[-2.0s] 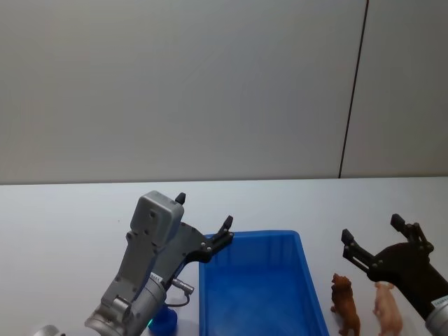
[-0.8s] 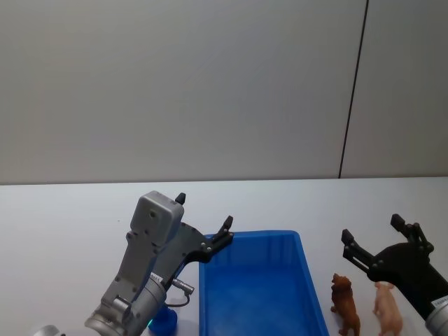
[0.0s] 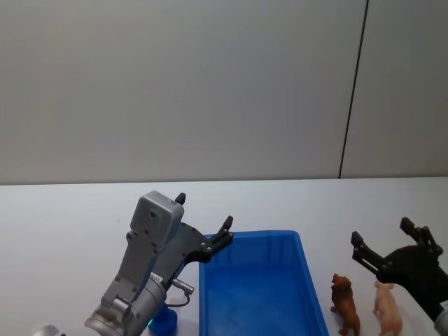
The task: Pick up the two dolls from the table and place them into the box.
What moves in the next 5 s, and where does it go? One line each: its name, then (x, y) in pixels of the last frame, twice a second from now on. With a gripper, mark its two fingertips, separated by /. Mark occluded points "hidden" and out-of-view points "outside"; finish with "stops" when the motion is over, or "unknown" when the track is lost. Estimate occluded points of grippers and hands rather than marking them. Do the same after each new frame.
pink toy pig: (387, 309) (387, 309) (387, 309) (387, 309) (388, 309) (389, 306) (384, 292) (356, 272) (301, 299) (278, 316) (278, 320)
robot's right gripper: (354, 236)/(401, 222) (371, 261)/(418, 249) (382, 287)/(428, 276) (376, 309)/(422, 296) (373, 317)/(410, 306) (381, 322)/(398, 316) (378, 306)/(394, 301) (350, 278)/(367, 271) (301, 273)/(316, 264) (258, 282)/(288, 261) (276, 279)/(314, 255)

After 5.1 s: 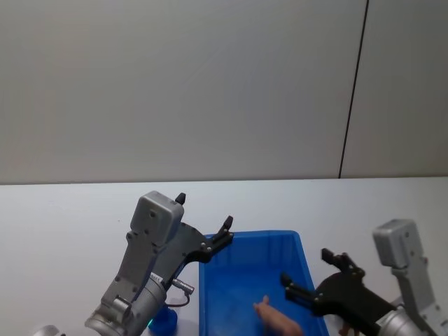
pink toy pig: (278, 320) (278, 320) (278, 320) (278, 320) (278, 320) (278, 320) (278, 320) (276, 322) (266, 331) stops
brown toy lion: (345, 304) (345, 304) (345, 304) (345, 304) (347, 304) (354, 297) (342, 273) (301, 256) (267, 282) (260, 276) (260, 276)
robot's right gripper: (282, 277)/(321, 254) (326, 280)/(368, 260) (341, 305)/(384, 287) (332, 325)/(372, 307) (337, 328)/(362, 317) (356, 322)/(368, 317) (344, 296)/(356, 291) (301, 271)/(312, 264) (271, 268)/(294, 252) (278, 270)/(317, 246) (313, 270)/(357, 250)

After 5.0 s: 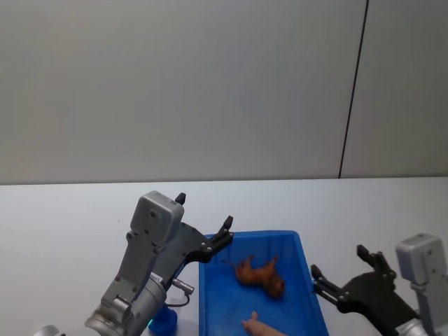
round blue toy with knob: (162, 319) (162, 319) (162, 319) (162, 319) (162, 319) (162, 319) (160, 317) (158, 314) (158, 283) (177, 254) (207, 261)
robot's left gripper: (182, 197)/(227, 219) (182, 198)/(226, 220) (161, 214)/(206, 234) (132, 252)/(176, 266) (121, 284)/(164, 294) (129, 295)/(171, 304) (148, 299)/(174, 304) (153, 296)/(166, 299) (151, 265)/(160, 268) (174, 232)/(180, 235) (215, 213)/(227, 220)
robot's right gripper: (313, 270)/(357, 250) (348, 273)/(394, 258) (359, 275)/(406, 261) (362, 275)/(410, 262) stops

